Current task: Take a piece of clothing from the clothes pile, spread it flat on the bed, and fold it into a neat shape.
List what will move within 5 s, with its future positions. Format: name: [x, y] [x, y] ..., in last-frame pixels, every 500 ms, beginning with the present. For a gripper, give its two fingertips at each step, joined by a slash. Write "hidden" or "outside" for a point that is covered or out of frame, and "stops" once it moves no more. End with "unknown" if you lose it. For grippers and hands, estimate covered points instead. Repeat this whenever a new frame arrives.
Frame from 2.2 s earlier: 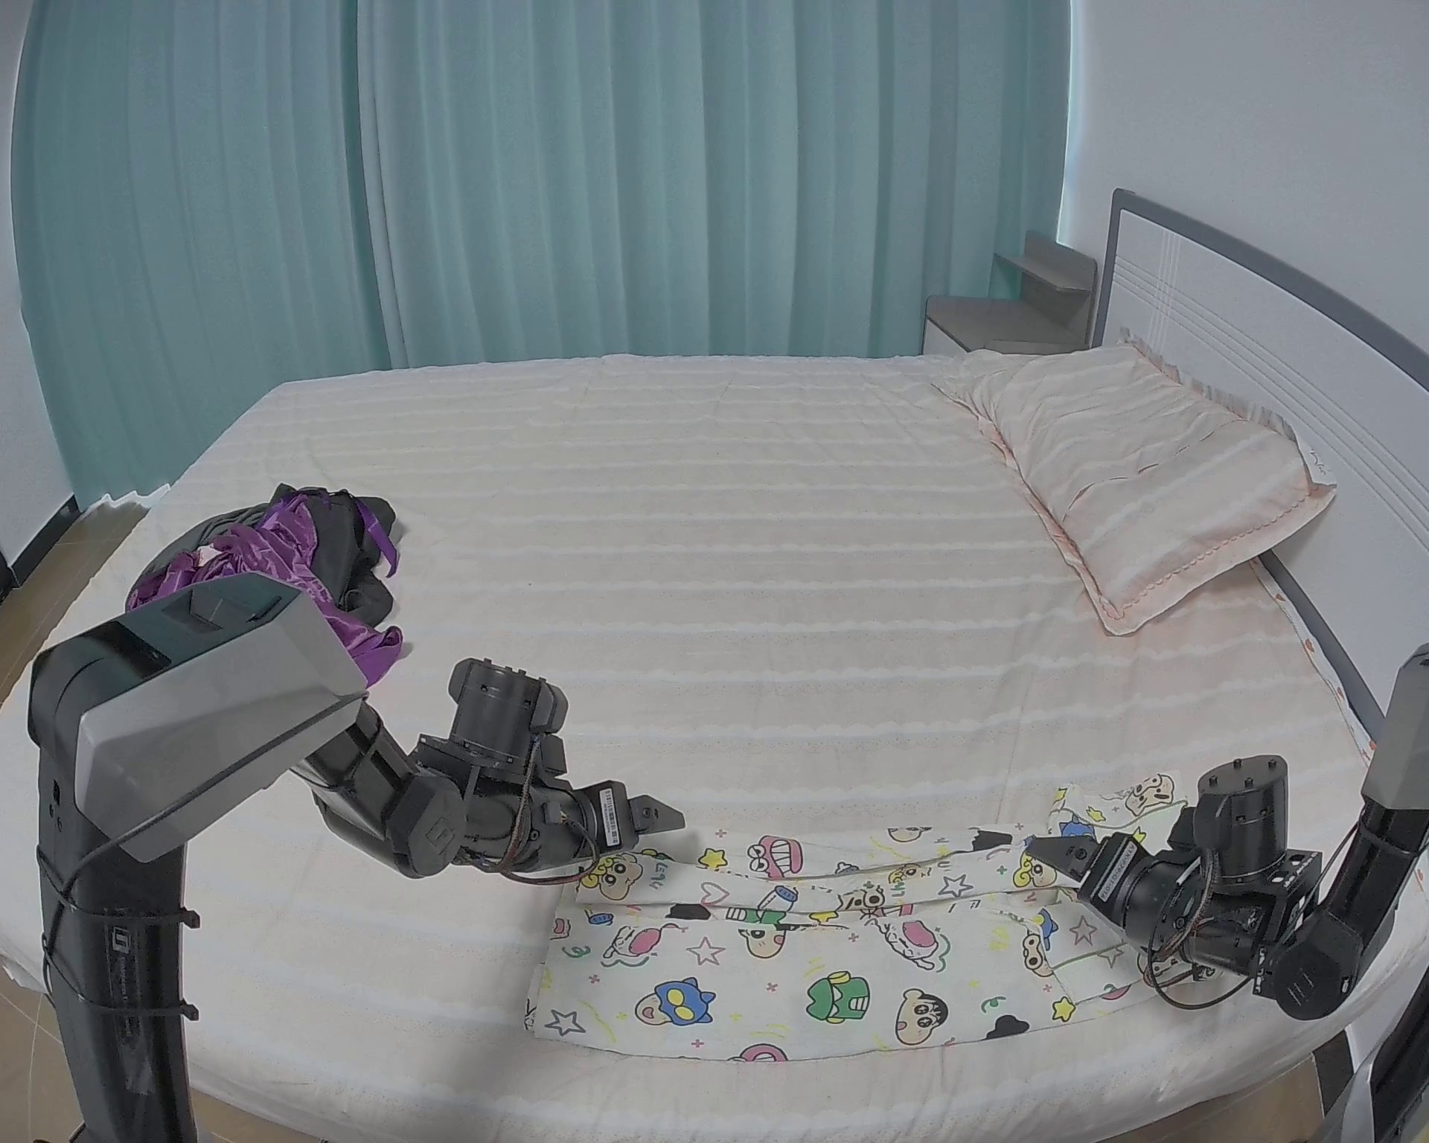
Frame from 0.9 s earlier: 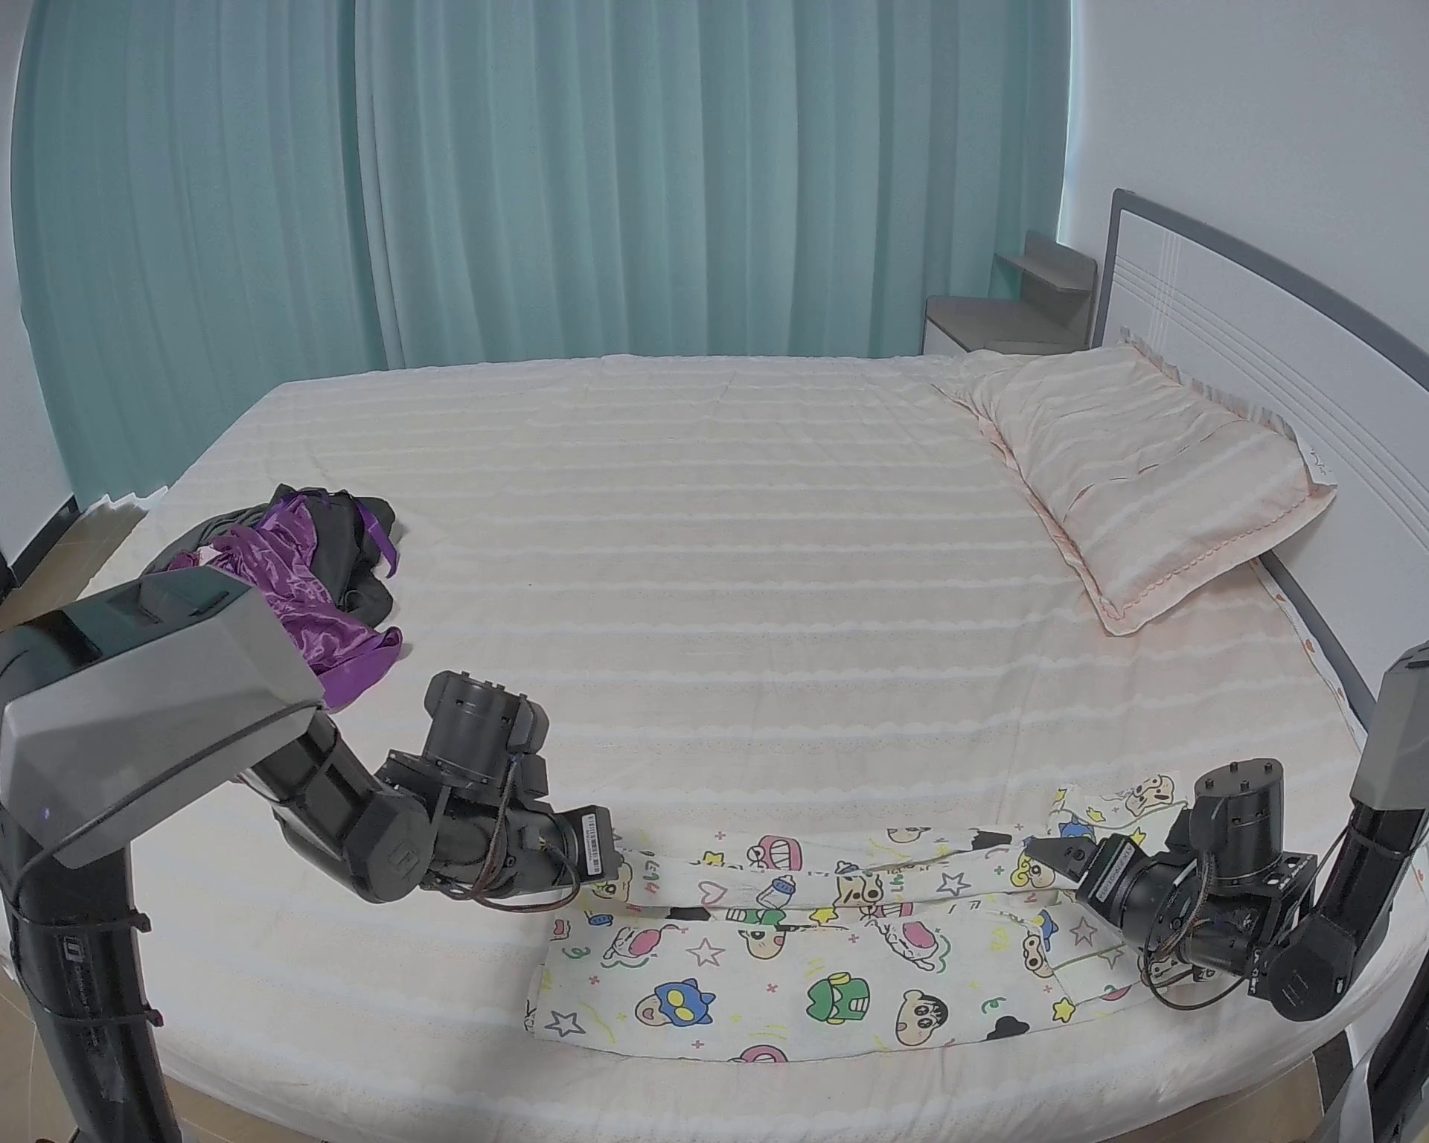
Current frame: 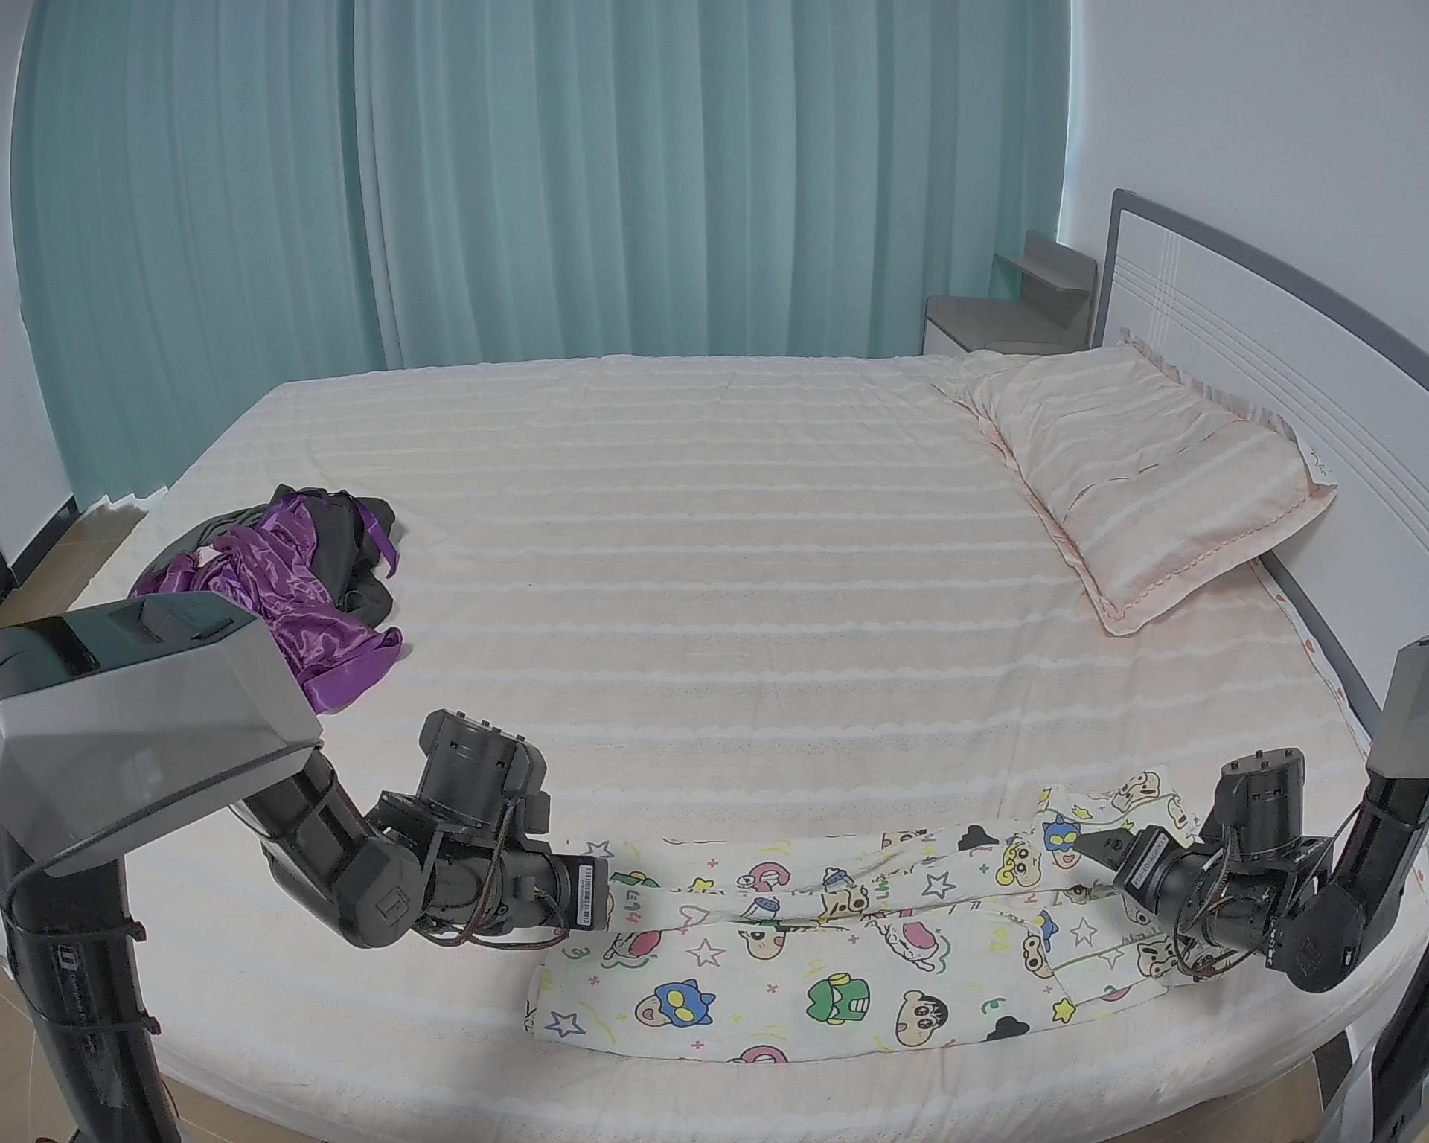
white cartoon-print garment: [871, 938] [871, 938] [871, 938] [872, 928] [873, 915] [873, 897] [873, 884] [873, 896] [873, 910] [873, 928] [873, 933]
robot's left gripper: [598, 889]/[602, 890] [599, 877]/[603, 877] [597, 865]/[602, 866] [597, 851]/[602, 851] [589, 768]/[593, 767] [591, 720]/[595, 718] [592, 690]/[596, 688] [583, 703]/[587, 702] [569, 755]/[574, 754] [568, 816]/[573, 816] [569, 869]/[574, 869]
robot's right gripper: [1080, 845]/[1140, 900] [1083, 841]/[1141, 900] [1106, 822]/[1160, 881] [1132, 832]/[1138, 839] [1144, 803]/[1146, 805] [1147, 770]/[1149, 773] [1143, 749]/[1145, 752] [1150, 753]/[1151, 755] [1157, 781]/[1159, 784] [1161, 819]/[1163, 821] [1156, 860]/[1159, 861]

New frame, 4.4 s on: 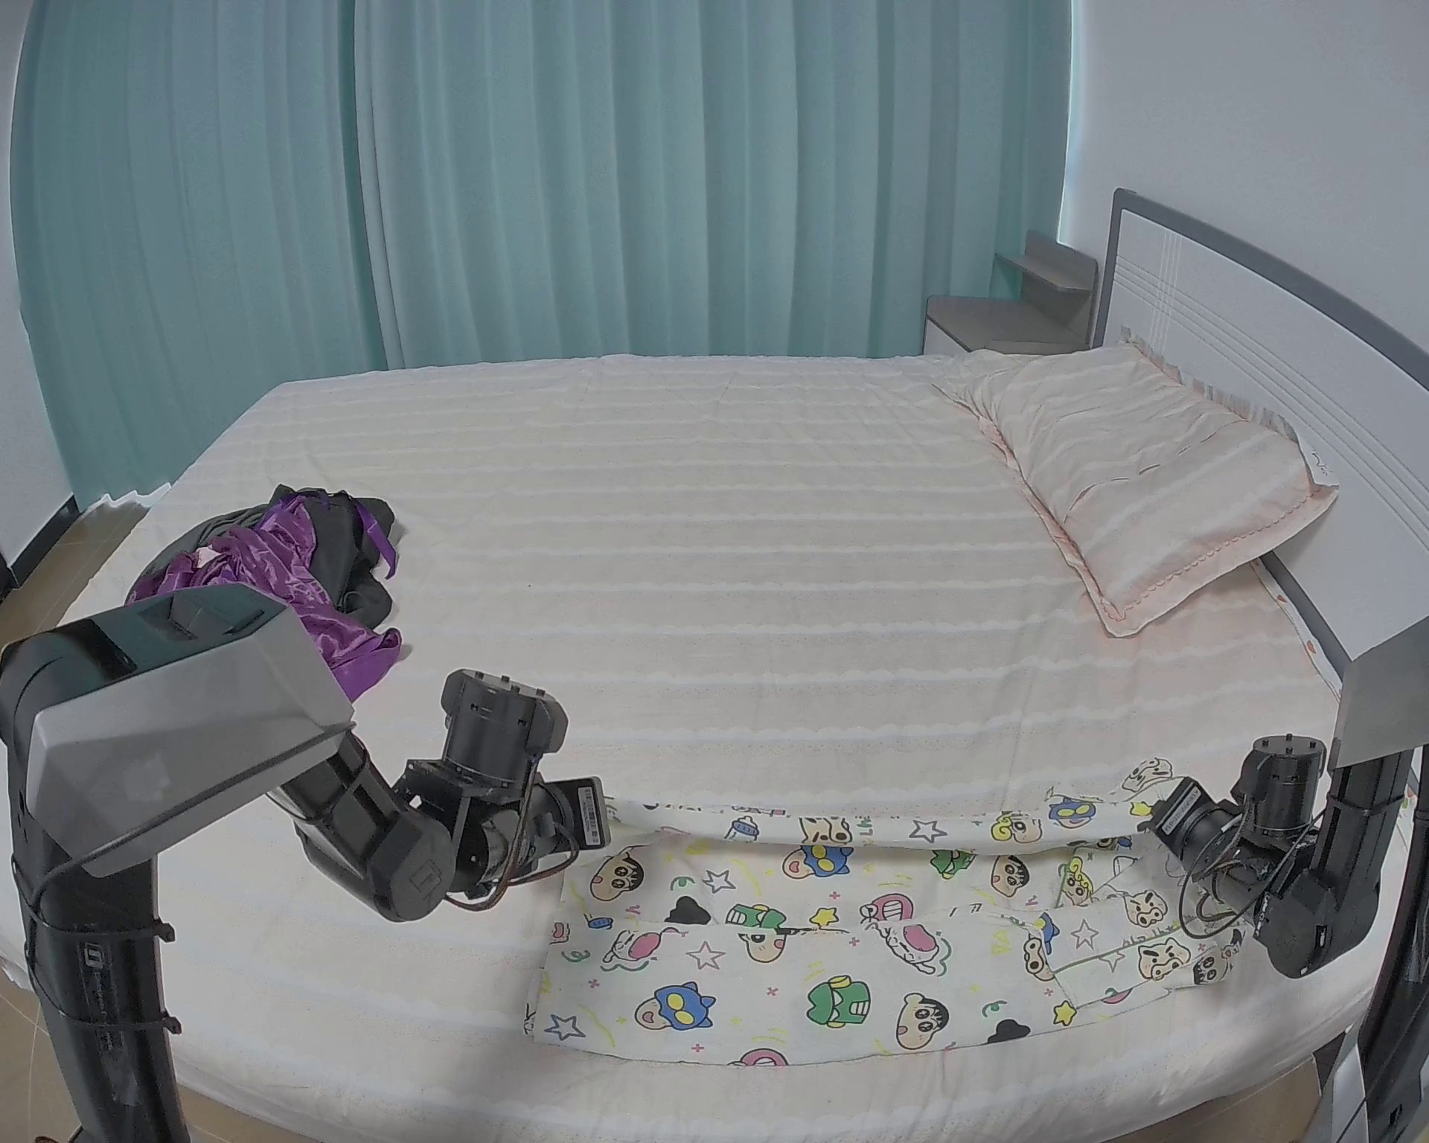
robot's left gripper: [566, 801]/[571, 800] [571, 862]/[576, 862] [562, 887]/[578, 889] [499, 888]/[607, 898] [498, 845]/[601, 819] [541, 886]/[646, 870] [546, 928]/[652, 920] [549, 911]/[655, 898] [559, 892]/[660, 869] [556, 904]/[657, 899] [556, 911]/[658, 914]
robot's right gripper: [1161, 807]/[1163, 809] [1157, 852]/[1159, 854] [1148, 868]/[1166, 879] [1129, 848]/[1192, 888] [1150, 803]/[1211, 848] [1152, 790]/[1212, 836] stops

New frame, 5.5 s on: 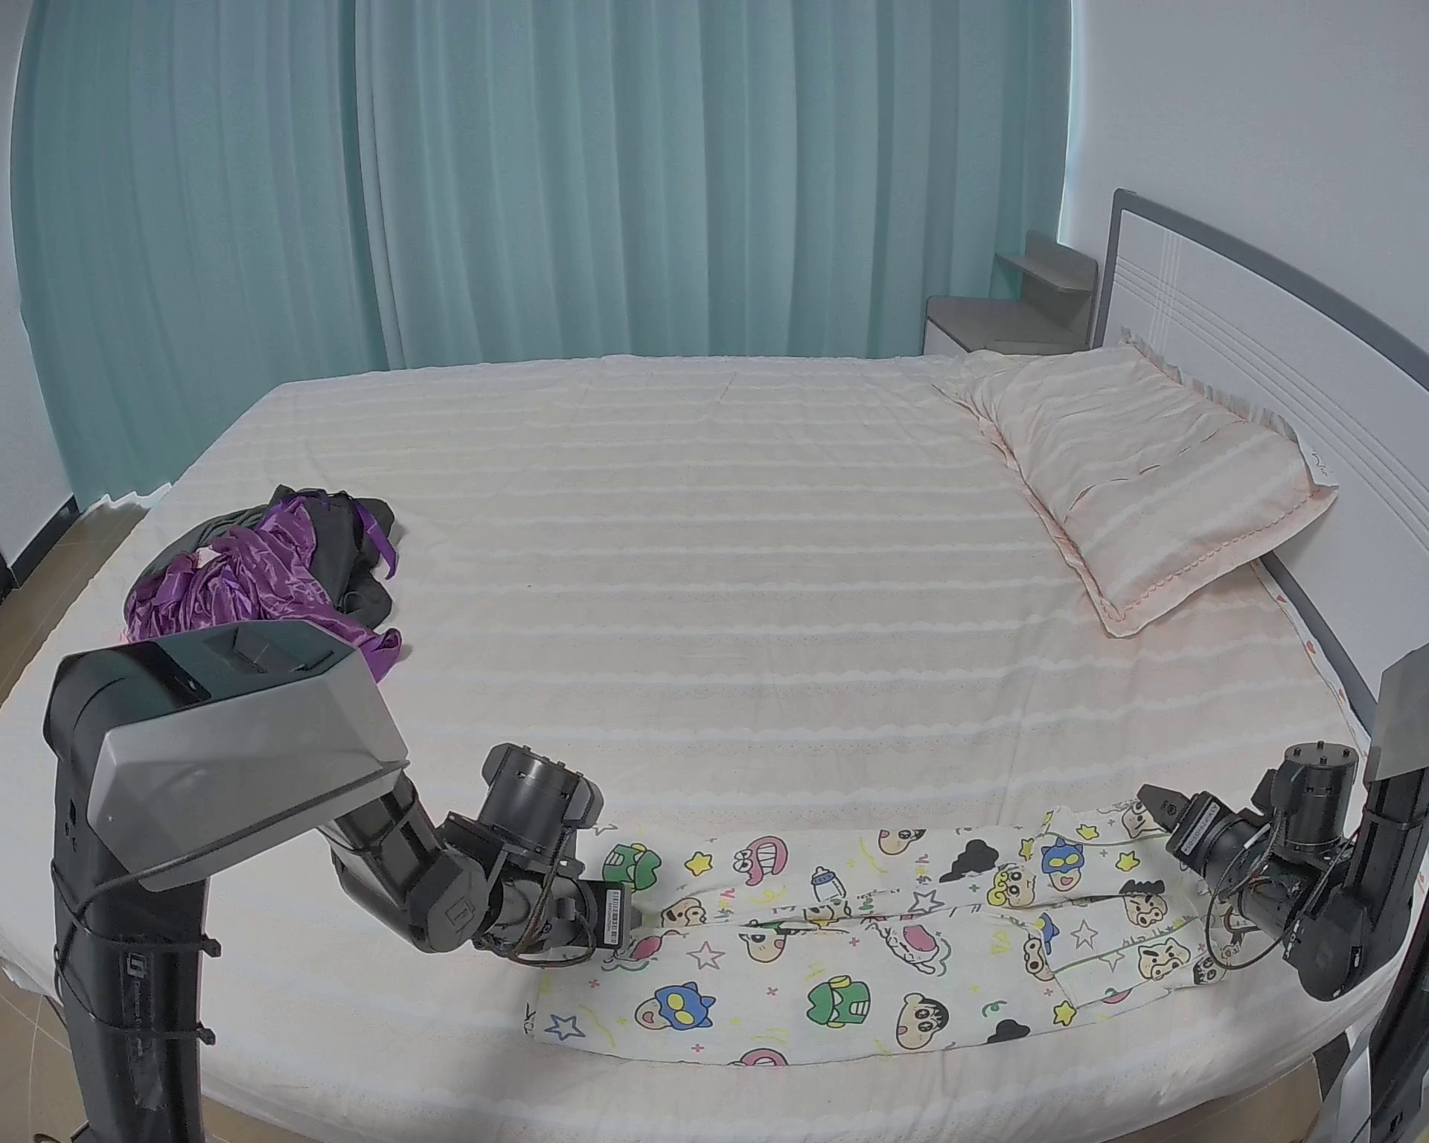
white cartoon-print garment: [873, 935] [862, 935] [825, 928] [737, 915] [655, 905] [626, 901] [693, 901] [762, 891] [766, 906] stops
robot's left gripper: [577, 914]/[633, 918] [596, 908]/[603, 908] [520, 868]/[526, 868] [417, 833]/[423, 832] [256, 791]/[261, 789] [301, 758]/[306, 755] [567, 693]/[574, 690] [797, 691]/[804, 686] [796, 714]/[903, 644] [712, 698]/[826, 602] [519, 805]/[608, 697]
robot's right gripper: [1147, 792]/[1206, 839] [1147, 791]/[1207, 838] [1151, 788]/[1209, 837] [1151, 788]/[1209, 838] [1151, 788]/[1209, 838] [1151, 788]/[1208, 838] [1151, 789]/[1208, 838] [1149, 789]/[1207, 839] [1148, 793]/[1206, 842] [1145, 792]/[1202, 841] [1033, 738]/[1103, 785]

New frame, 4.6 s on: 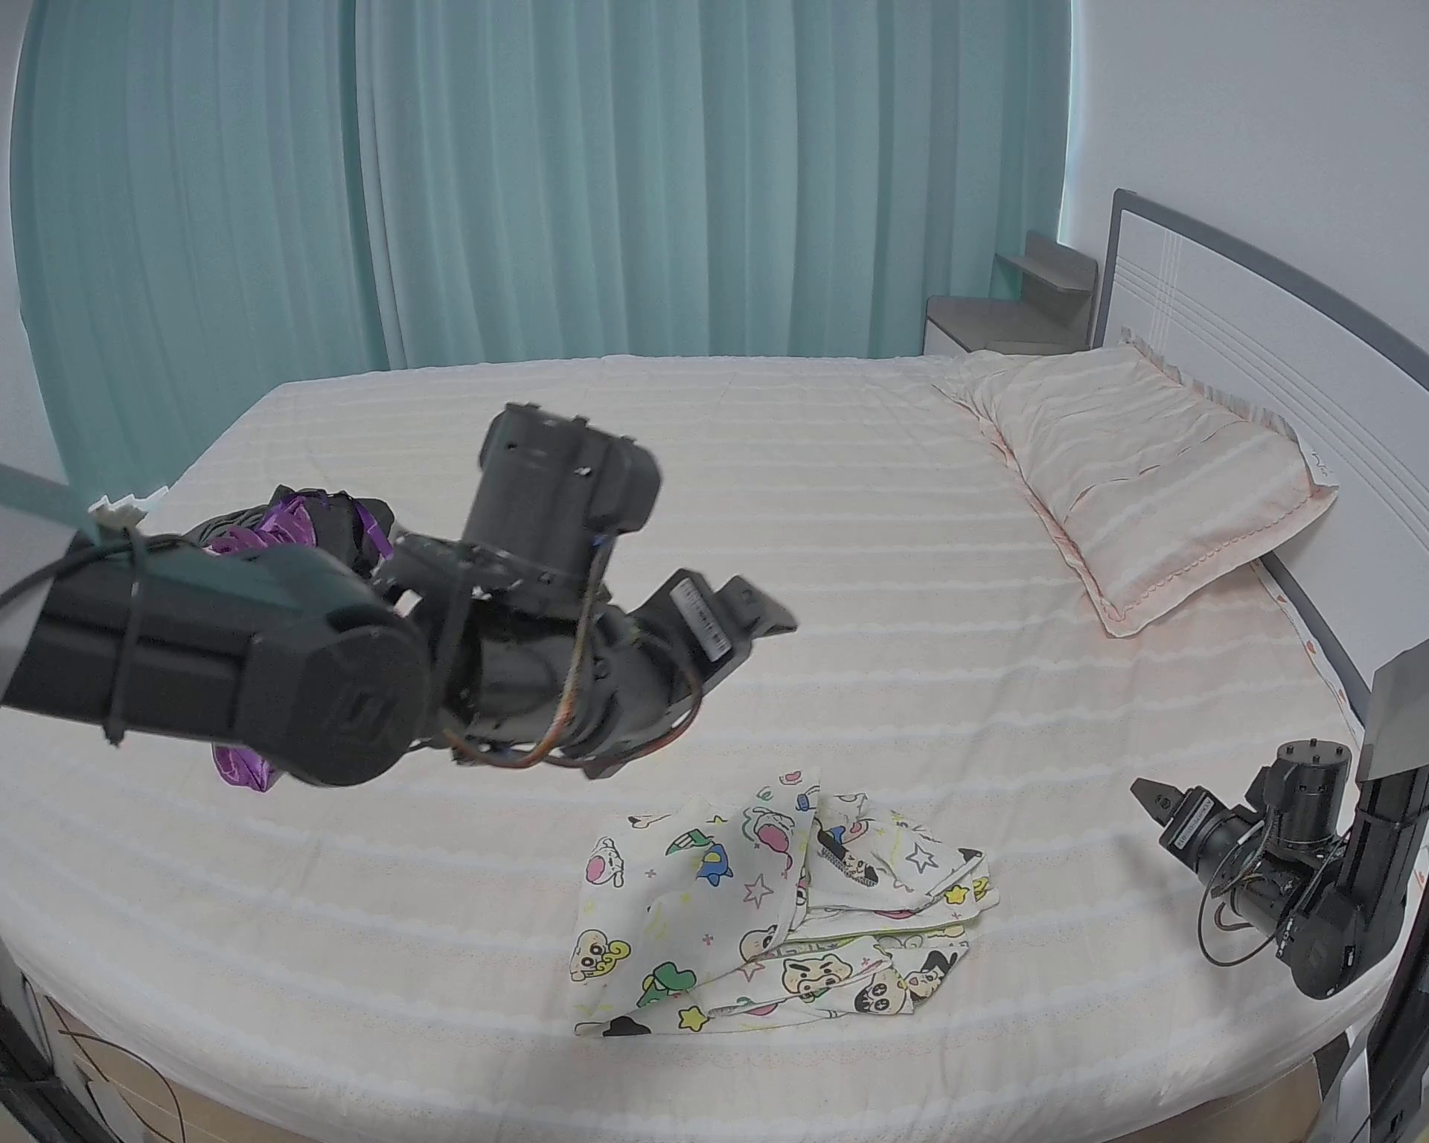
robot's left gripper: [673, 725]/[785, 628] [501, 809]/[584, 697] [457, 820]/[522, 700] [461, 830]/[527, 713] [463, 831]/[529, 714] [463, 833]/[529, 716] [462, 831]/[528, 714] [463, 832]/[529, 715] [463, 832]/[529, 715] [464, 834]/[531, 717] [467, 842]/[534, 726]
robot's right gripper: [1140, 787]/[1197, 836] [992, 711]/[1065, 758] [789, 717]/[876, 750] [738, 763]/[828, 781] [786, 782]/[790, 782] [854, 800]/[858, 801] [940, 876]/[943, 878] [955, 944]/[975, 948] [914, 877]/[998, 896] [881, 844]/[954, 847] [886, 869]/[915, 866]

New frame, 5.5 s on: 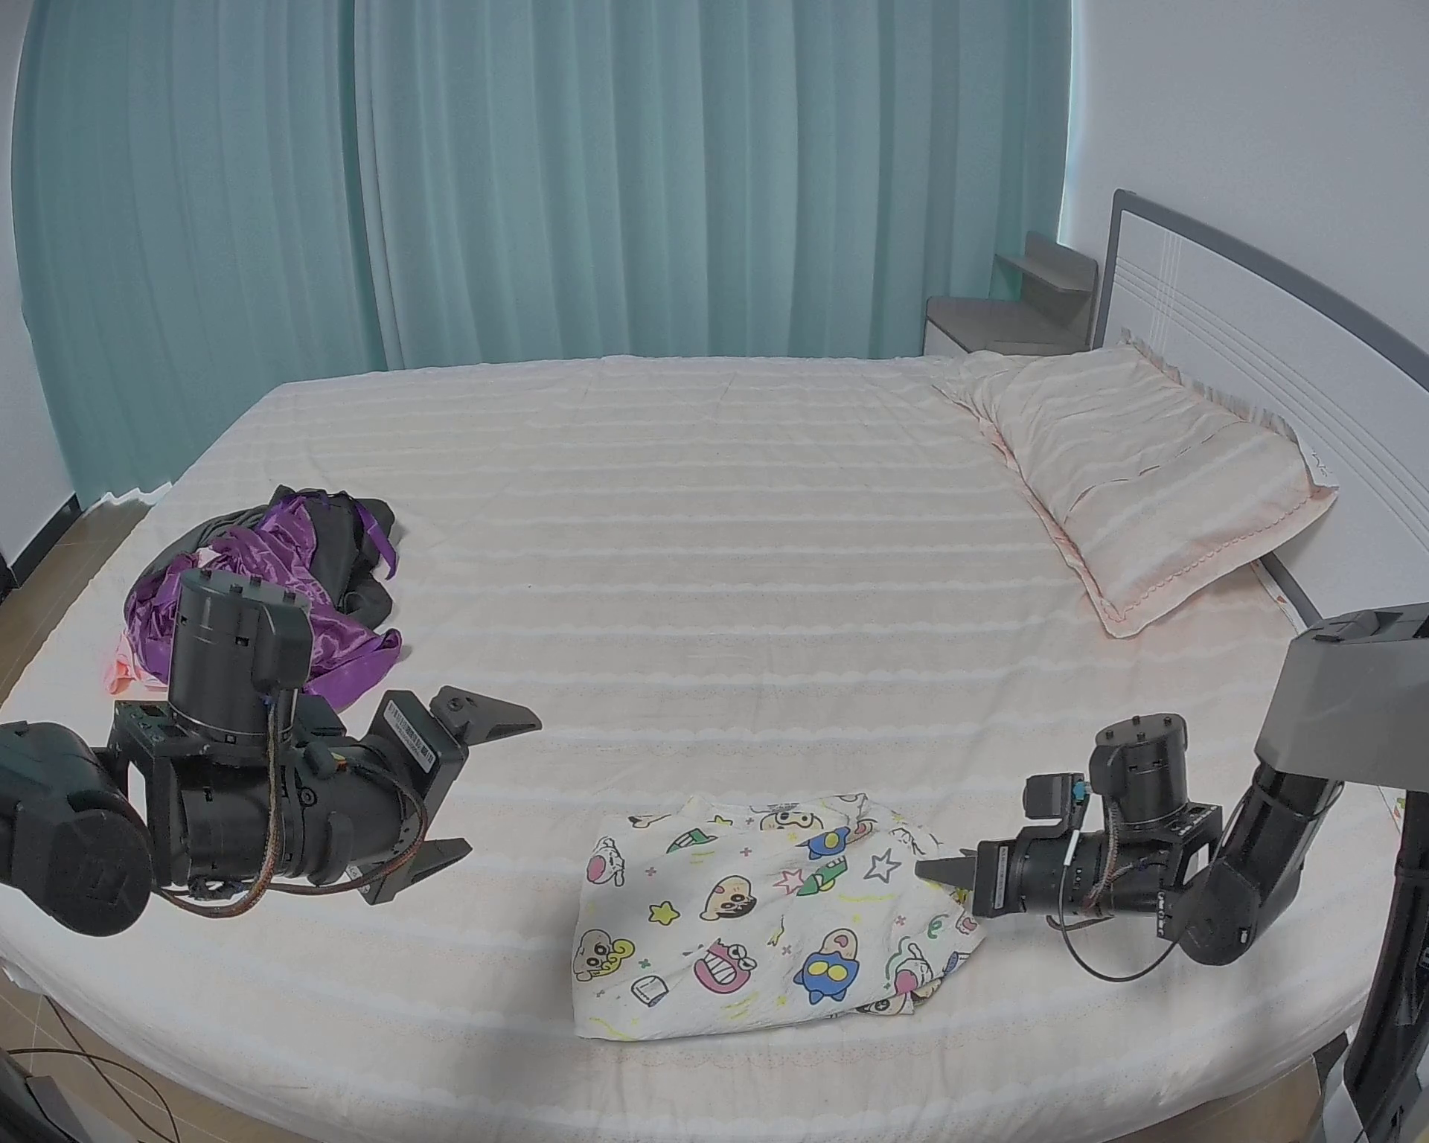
robot's right gripper: [921, 866]/[924, 866] [971, 920]/[974, 920] [956, 976]/[986, 963] [958, 911]/[1014, 899] [882, 864]/[943, 873] [885, 893]/[950, 901] [887, 874]/[938, 882] [941, 826]/[943, 826] [950, 797]/[952, 797] [937, 807]/[1003, 831] [915, 782]/[985, 808]

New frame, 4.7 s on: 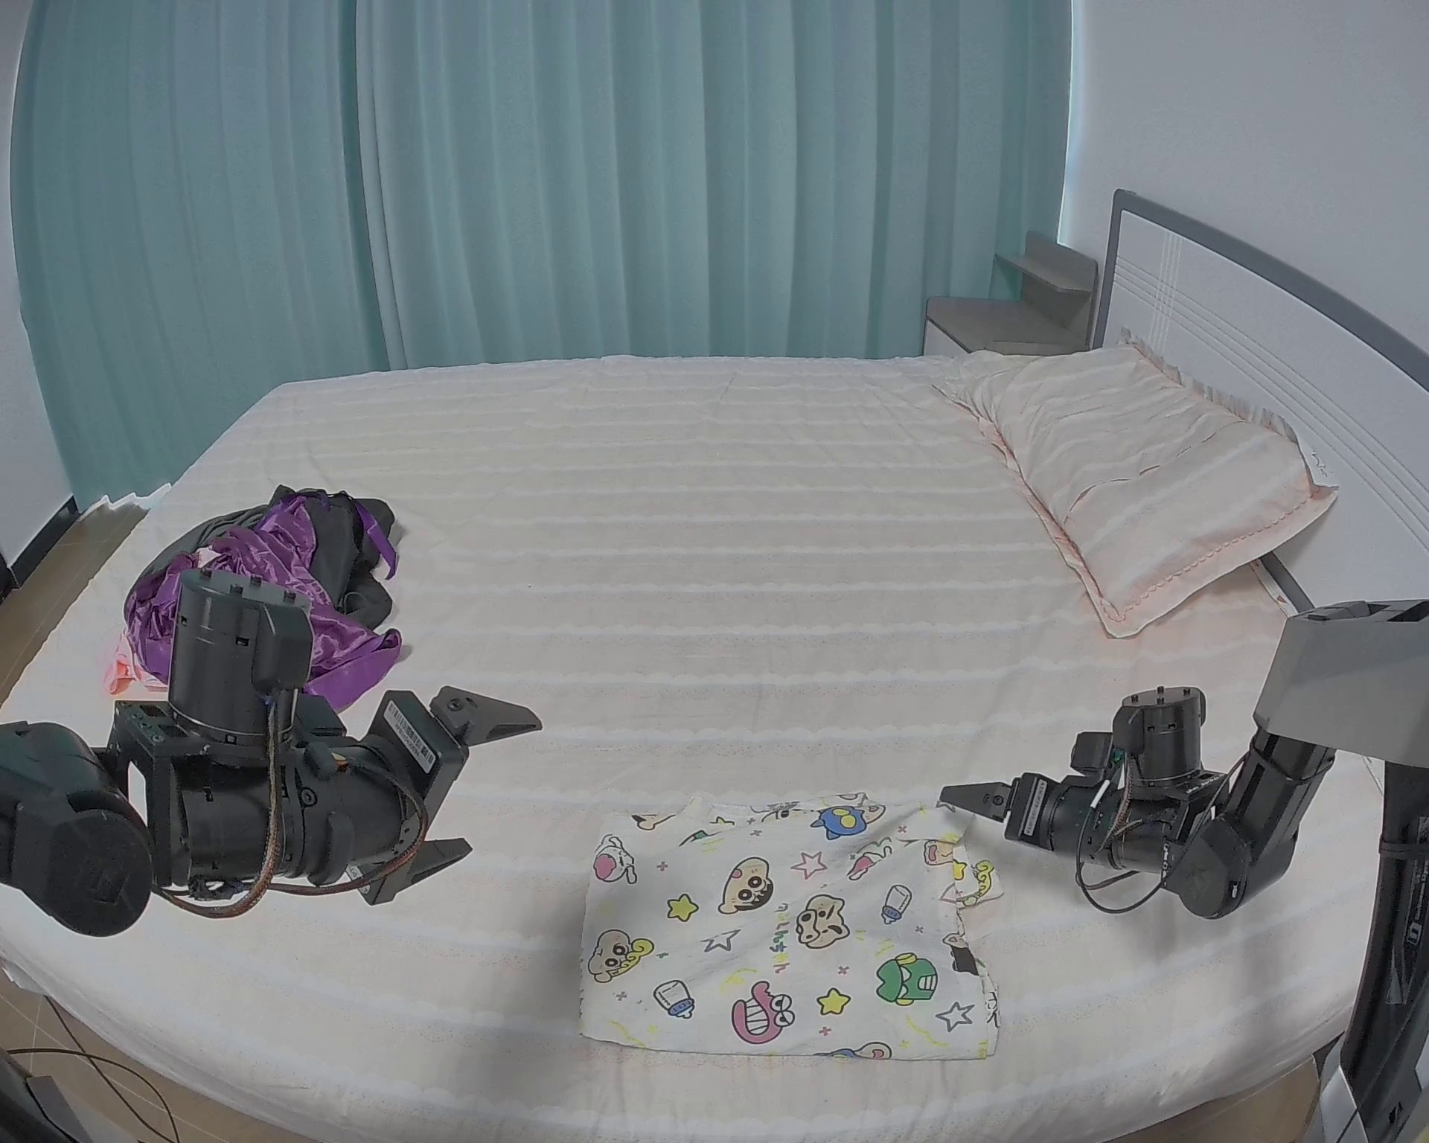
robot's left gripper: [467, 842]/[534, 726] [467, 843]/[534, 727] [467, 843]/[535, 727] [474, 850]/[543, 736] [485, 865]/[556, 753] [503, 900]/[580, 795] [536, 965]/[631, 899] [558, 961]/[657, 917] [595, 953]/[677, 919] [632, 942]/[639, 940] [617, 951]/[624, 948]
robot's right gripper: [945, 793]/[1011, 818] [900, 793]/[969, 817] [962, 787]/[965, 789] [954, 780]/[995, 798] [1011, 788]/[1076, 833] [1014, 797]/[1080, 841] [969, 902]/[1040, 918] [916, 922]/[990, 930] [904, 928]/[939, 930] [918, 927]/[923, 928] [918, 922]/[923, 923]

